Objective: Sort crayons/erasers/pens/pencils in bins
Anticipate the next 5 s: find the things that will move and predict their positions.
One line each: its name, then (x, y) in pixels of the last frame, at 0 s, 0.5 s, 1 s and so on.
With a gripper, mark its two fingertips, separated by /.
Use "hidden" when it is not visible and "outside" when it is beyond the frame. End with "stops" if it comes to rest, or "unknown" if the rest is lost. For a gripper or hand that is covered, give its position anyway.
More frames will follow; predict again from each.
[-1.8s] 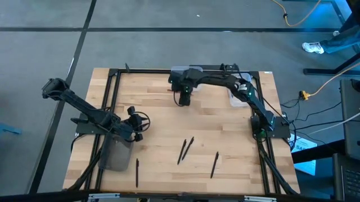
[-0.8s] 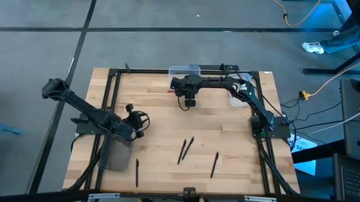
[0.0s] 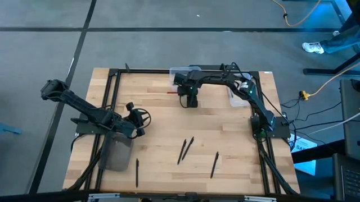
red pencil: (181, 93) hidden hidden hidden hidden hidden hidden (180, 94) (181, 97) (182, 99) (183, 101)
robot's left gripper: (148, 113)/(150, 117) (148, 114)/(150, 117) (155, 107)/(156, 111) (156, 95)/(158, 99) (155, 95)/(157, 99) (156, 86)/(158, 90) (150, 85)/(153, 88) stops
robot's right gripper: (191, 100)/(191, 96) (184, 97)/(184, 93) (176, 100)/(176, 96) (172, 101)/(172, 97) (166, 101)/(166, 97) (166, 101)/(166, 97) (167, 94)/(165, 89) (169, 92)/(167, 88) (169, 99)/(167, 96) (173, 103)/(171, 99) (173, 107)/(173, 104)

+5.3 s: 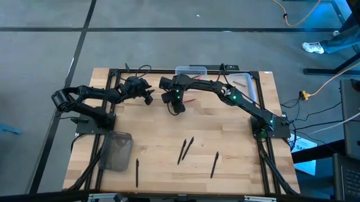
red pencil: (183, 102) (182, 104) (182, 104) (182, 104) (184, 103) (184, 104) (186, 105) (191, 109) stops
robot's right gripper: (174, 107)/(174, 107) (172, 102)/(172, 102) (176, 89)/(176, 89) (184, 105)/(184, 102) (186, 105)/(186, 103) (186, 104)/(186, 104) (191, 105)/(191, 104) (196, 111)/(196, 111) stops

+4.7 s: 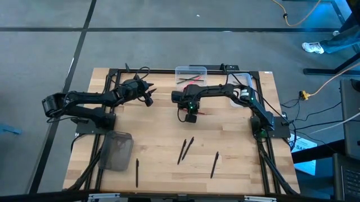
red pencil: (193, 112) (190, 111) (192, 81) hidden hidden hidden (194, 85) stops
black pen: (214, 165) (214, 165) (214, 165) (214, 165) (214, 165) (214, 165) (214, 165) (214, 165) (214, 165) (210, 165) (203, 164)
robot's left gripper: (154, 85)/(156, 89) (153, 85)/(156, 89) (153, 85)/(155, 89) (153, 85)/(155, 89) (160, 92)/(161, 97) (173, 108)/(173, 113) (192, 132)/(193, 139) (212, 148)/(215, 156) (218, 150)/(221, 157) (212, 157)/(214, 164) (207, 157)/(208, 163)
robot's right gripper: (195, 115)/(195, 114) (193, 112)/(193, 111) (189, 81)/(189, 80) (194, 78)/(194, 74) (192, 81)/(194, 77) (195, 109)/(197, 106) (210, 123)/(213, 120) (219, 108)/(222, 106) (223, 112)/(225, 109) (223, 119)/(225, 116) (223, 119)/(225, 116)

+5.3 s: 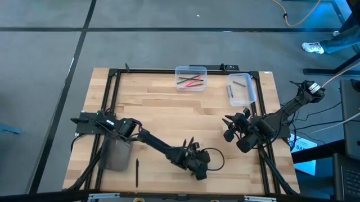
black pen: (199, 164) hidden hidden hidden hidden hidden hidden hidden hidden (116, 150) (116, 150)
robot's left gripper: (205, 157)/(206, 162) (202, 159)/(203, 162) (198, 158)/(199, 159) (183, 153)/(184, 154) (154, 145)/(154, 146) (126, 143)/(127, 144) (120, 141)/(122, 142) (117, 143)/(122, 146) (135, 148)/(139, 152) (140, 149)/(147, 154) (140, 159)/(147, 164)
robot's right gripper: (222, 119)/(225, 116) (221, 120)/(224, 117) (215, 139)/(216, 135) (212, 148)/(212, 144) (209, 151)/(209, 148) (208, 152)/(209, 148) stops

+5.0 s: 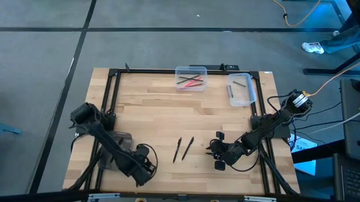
robot's left gripper: (140, 159)/(147, 164) (132, 166)/(139, 170) (131, 154)/(138, 158) (135, 157)/(143, 161) (135, 164)/(142, 168) (137, 165)/(142, 168) (142, 162)/(144, 163) (141, 151)/(143, 152) (126, 140)/(127, 141) (120, 143)/(122, 144) (116, 145)/(122, 148)
robot's right gripper: (206, 153)/(206, 149) (206, 153)/(206, 149) (206, 153)/(206, 149) (206, 153)/(206, 149) (207, 153)/(207, 149) (207, 152)/(207, 148) (208, 154)/(208, 150) (207, 154)/(208, 150) (207, 154)/(207, 150) (205, 158)/(204, 154) (199, 160)/(197, 154)

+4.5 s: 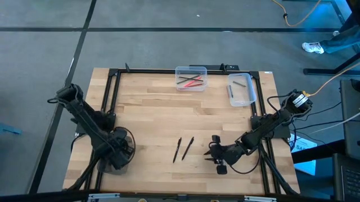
black pen: (177, 150) (177, 150) (177, 150) (177, 150) (175, 149) (171, 148) (168, 148) stops
black pen: (188, 148) (188, 148) (188, 148) (187, 146) (181, 145) (159, 144) (136, 144) (128, 153) (128, 153) (124, 153) (120, 153)
robot's left gripper: (120, 143)/(122, 144) (116, 145)/(122, 148) (130, 140)/(135, 144) (141, 131)/(145, 136) (138, 125)/(142, 130) (130, 118)/(134, 123) (126, 107)/(129, 113) stops
robot's right gripper: (205, 158)/(204, 154) (199, 160)/(197, 154) (188, 159)/(185, 151) (188, 147)/(185, 143) (189, 143)/(188, 141) (166, 143)/(165, 141) (136, 140)/(135, 139) (129, 149)/(128, 147) (129, 151)/(127, 150) (129, 146)/(126, 144) (126, 136)/(124, 131)

